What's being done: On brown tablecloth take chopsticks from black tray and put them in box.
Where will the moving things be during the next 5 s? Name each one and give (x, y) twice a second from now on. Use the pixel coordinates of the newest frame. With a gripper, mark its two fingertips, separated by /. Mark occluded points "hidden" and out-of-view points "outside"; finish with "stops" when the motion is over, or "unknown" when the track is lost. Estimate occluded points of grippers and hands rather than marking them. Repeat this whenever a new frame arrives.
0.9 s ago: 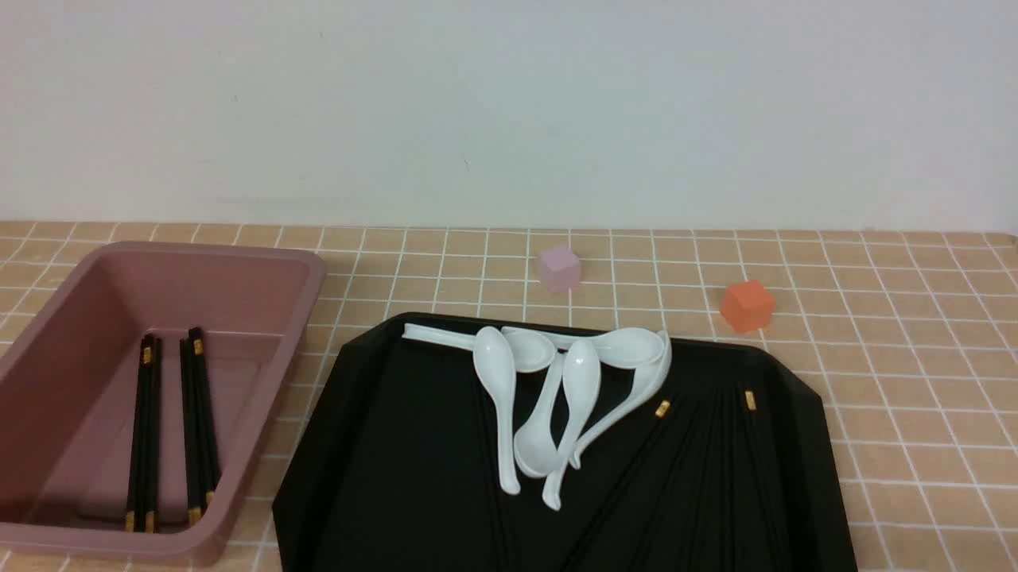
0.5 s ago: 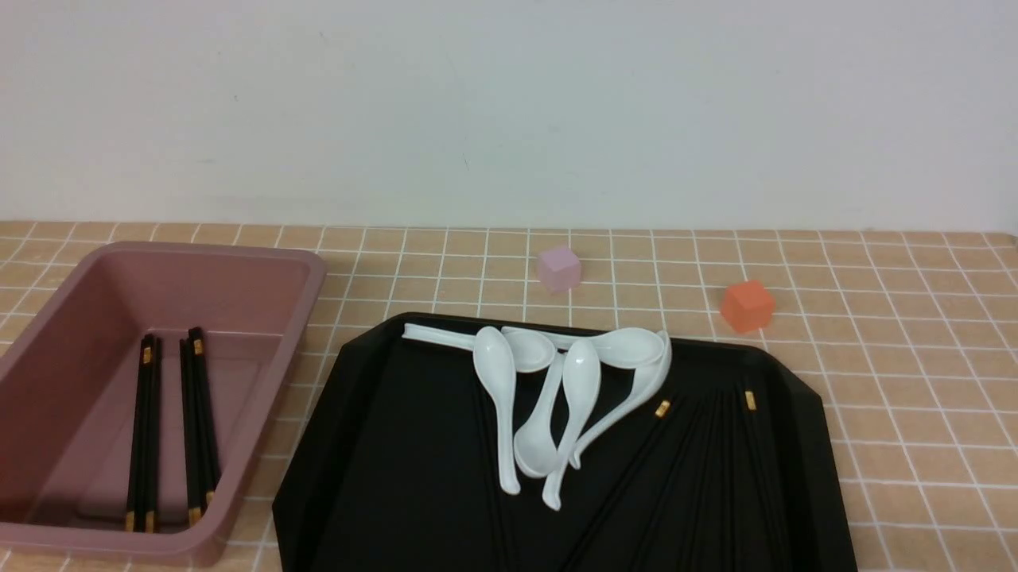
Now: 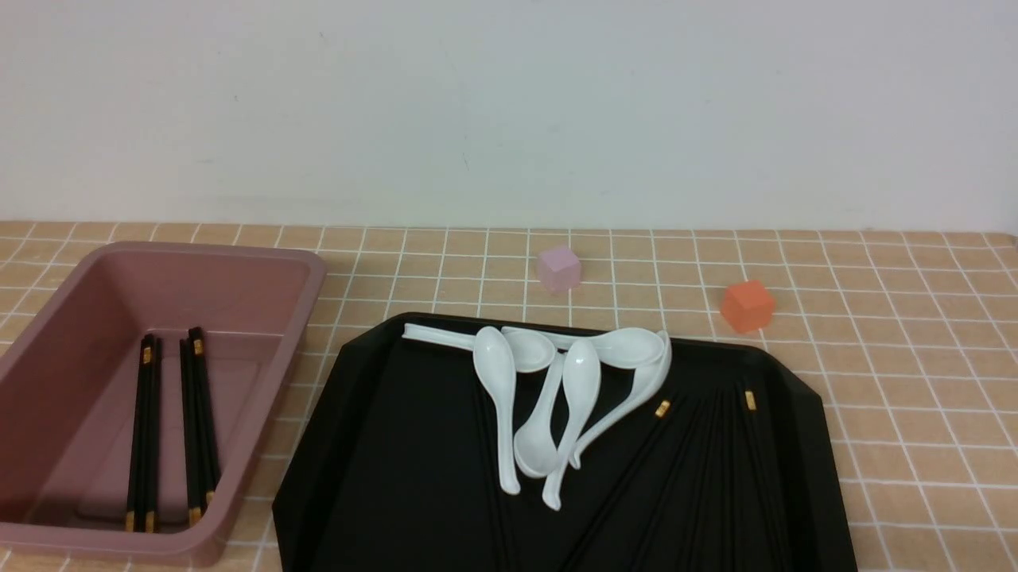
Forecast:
pair of black chopsticks with gold bands: (493, 480) (493, 480) (493, 480) (493, 480) (493, 480) (493, 480) (493, 480) hidden hidden hidden (396, 416)
robot's left gripper: outside outside outside outside (268, 493)/(268, 493) (495, 521)/(497, 521) (512, 482)/(551, 471) (506, 506)/(546, 497) (508, 511)/(547, 501) (506, 517)/(522, 513) (453, 434)/(471, 431)

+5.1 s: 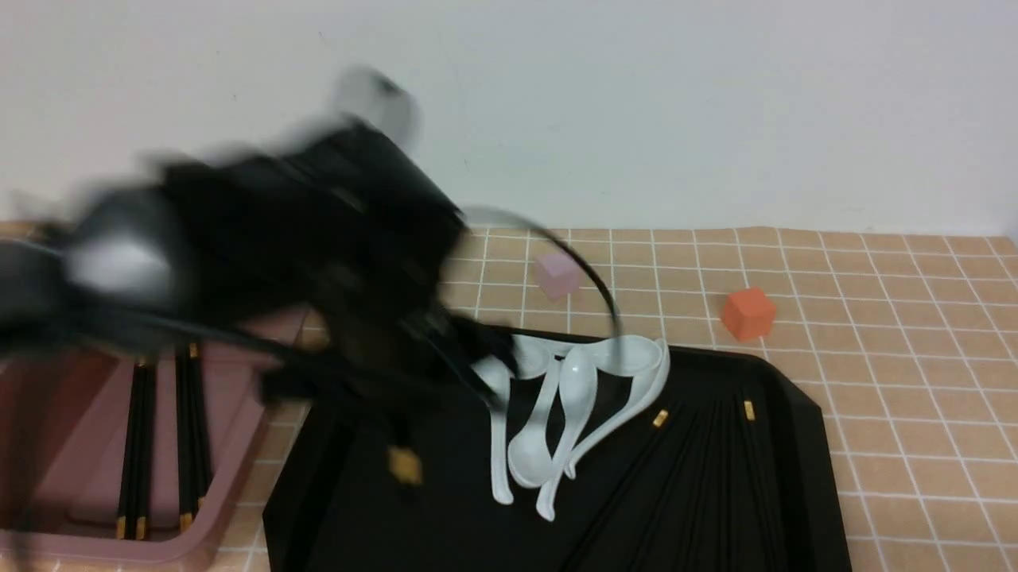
pair of black chopsticks with gold bands: (396, 416) (126, 369) (134, 407) (140, 439) stops
robot's left gripper: (423, 385)/(441, 380) (145, 313)/(165, 310) (166, 358)/(203, 358) (123, 272)/(123, 272) (21, 382)/(21, 382) outside (40, 542)/(40, 542) outside outside stops

